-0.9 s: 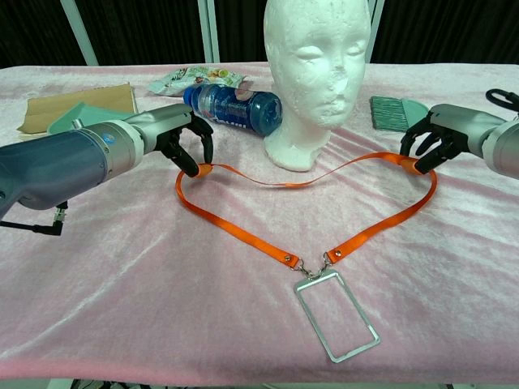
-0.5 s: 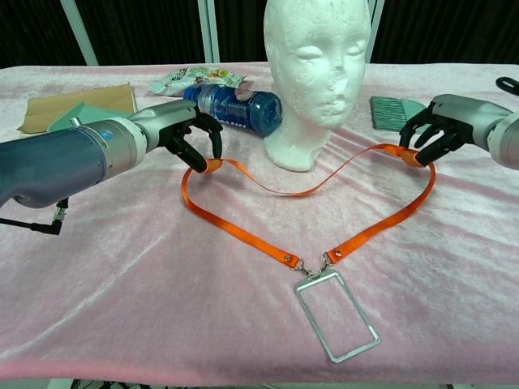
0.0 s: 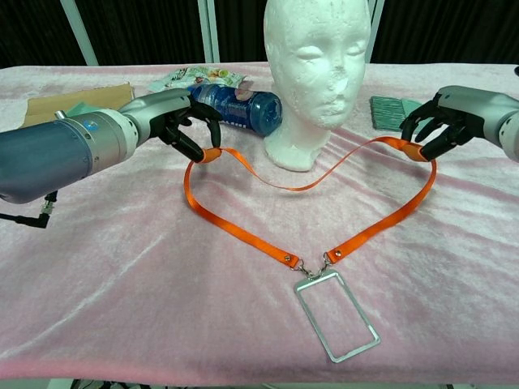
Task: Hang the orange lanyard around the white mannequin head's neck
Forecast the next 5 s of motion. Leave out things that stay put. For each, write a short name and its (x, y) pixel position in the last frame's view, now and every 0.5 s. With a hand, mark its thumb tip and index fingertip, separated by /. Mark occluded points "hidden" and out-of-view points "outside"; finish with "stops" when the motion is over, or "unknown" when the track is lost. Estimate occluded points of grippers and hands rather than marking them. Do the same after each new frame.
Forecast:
orange lanyard with badge holder: (314, 232) (327, 222) (337, 173) (325, 104) (323, 84) (320, 75) (315, 77) (310, 92) (304, 115) (294, 136) (294, 136)
left robot hand: (220, 152)/(217, 146) (226, 149)/(222, 143) (232, 101)/(229, 93) outside outside outside outside (202, 29)/(196, 24) (222, 72)/(213, 59) (203, 69)/(182, 19) (101, 59)/(87, 5)
right robot hand: (402, 147)/(405, 141) (440, 126)/(442, 118) (476, 54)/(478, 45) outside outside outside outside outside (383, 15)/(391, 6) (388, 18)/(397, 0) outside

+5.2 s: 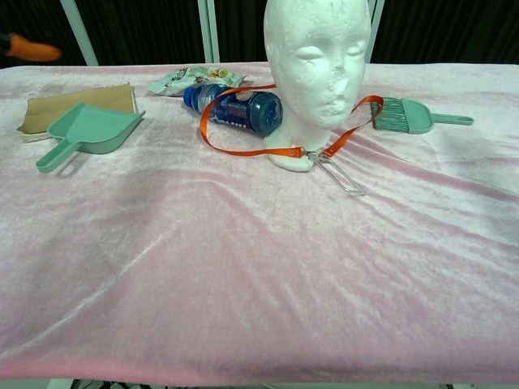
orange lanyard with badge holder: (294, 136) (294, 136) (294, 136) (294, 136) (294, 136) (294, 137) (296, 142) (302, 153) (305, 162) (306, 166) (306, 168)
right robot hand: outside (517, 154)/(509, 127) (423, 171)/(393, 156) (378, 181)/(353, 168) (359, 190)/(338, 188) (351, 196)/(335, 209) (353, 200)/(347, 218) (366, 227)/(361, 247) (368, 250)/(359, 267) (370, 262)/(346, 252) (389, 233)/(358, 195)

